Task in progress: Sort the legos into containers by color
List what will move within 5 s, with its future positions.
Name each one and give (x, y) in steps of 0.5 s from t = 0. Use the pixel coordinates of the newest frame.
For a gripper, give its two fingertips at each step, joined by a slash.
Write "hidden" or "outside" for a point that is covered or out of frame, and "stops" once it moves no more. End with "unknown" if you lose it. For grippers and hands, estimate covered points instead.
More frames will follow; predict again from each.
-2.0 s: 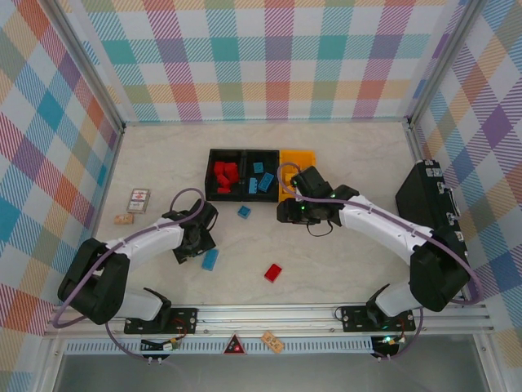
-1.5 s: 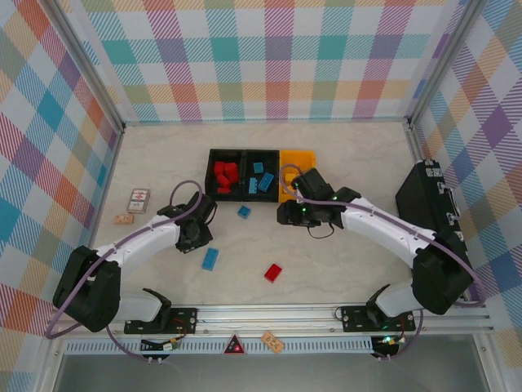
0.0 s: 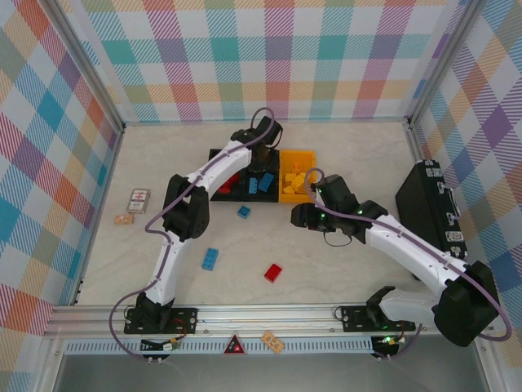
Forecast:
small square blue lego brick: (244, 212) (244, 212) (244, 212) hidden hidden hidden hidden hidden hidden (260, 184) (260, 183)
robot's left gripper: (264, 168)/(271, 167) (259, 172)/(271, 171) (248, 186)/(262, 185) (234, 212)/(255, 213) (239, 210)/(255, 212) (244, 212)/(252, 214) (246, 199)/(254, 200) (255, 184)/(262, 184) (253, 178)/(265, 178) (248, 176)/(263, 176) (235, 193)/(250, 192)
robot's right gripper: (293, 218)/(306, 220) (294, 217)/(307, 220) (292, 218)/(304, 221) (288, 221)/(300, 223) (287, 221)/(299, 223) (287, 222)/(299, 224) (287, 222)/(299, 224) (286, 221)/(298, 223) (286, 221)/(298, 223) (286, 221)/(298, 223) (283, 223)/(294, 225)

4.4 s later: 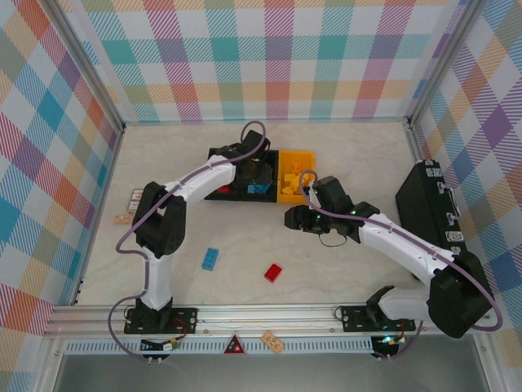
long blue lego brick: (210, 259) (210, 259) (210, 259) (210, 259) (210, 259) (218, 246) (243, 210) hidden hidden (270, 173) (270, 173)
robot's left gripper: (250, 177)/(264, 177) (239, 187)/(254, 186) (216, 217)/(233, 217) (196, 254)/(217, 252) (204, 262)/(217, 261) (213, 248)/(222, 248) (240, 213)/(248, 212) (257, 185)/(265, 185) (261, 172)/(269, 171) (257, 176)/(269, 175) (248, 191)/(261, 190)
robot's right gripper: (286, 221)/(298, 223) (285, 222)/(296, 224) (268, 230)/(279, 229) (259, 239)/(270, 237) (258, 240)/(269, 237) (259, 235)/(270, 233) (277, 215)/(289, 215) (287, 216)/(299, 218) (288, 217)/(301, 218) stops

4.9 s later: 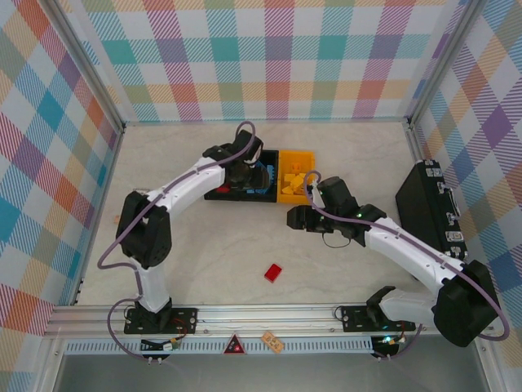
red lego brick: (273, 273) (273, 273) (273, 273) (273, 273) (267, 266) (251, 242) (232, 202) hidden (232, 185) stops
robot's left gripper: (251, 185)/(264, 184) (248, 213)/(261, 214) (256, 253)/(271, 258) (263, 268)/(279, 276) (268, 268)/(274, 271) (255, 242)/(262, 244) (229, 204)/(236, 204) (220, 179)/(227, 179) (220, 181)/(230, 180) (218, 177)/(231, 175) (203, 191)/(219, 189)
robot's right gripper: (288, 219)/(301, 221) (289, 224)/(302, 226) (303, 233)/(317, 237) (309, 239)/(322, 245) (309, 238)/(322, 244) (300, 231)/(312, 237) (289, 216)/(301, 221) stops

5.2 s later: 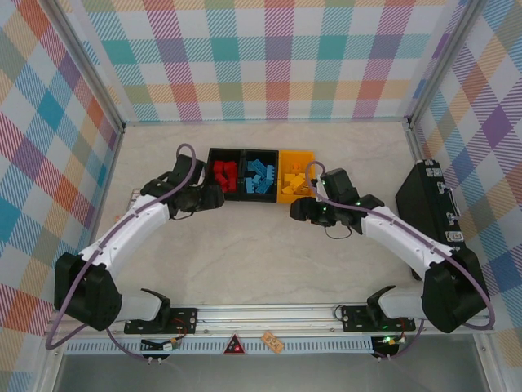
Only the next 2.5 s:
robot's left gripper: (198, 201)/(217, 198) (177, 204)/(206, 196) (156, 192)/(185, 186) (151, 201)/(178, 193) (160, 198)/(187, 194) (161, 198)/(188, 193)
robot's right gripper: (292, 213)/(306, 216) (301, 199)/(329, 201) (342, 189)/(372, 192) (349, 197)/(379, 201) (337, 187)/(366, 187) (336, 189)/(364, 188)

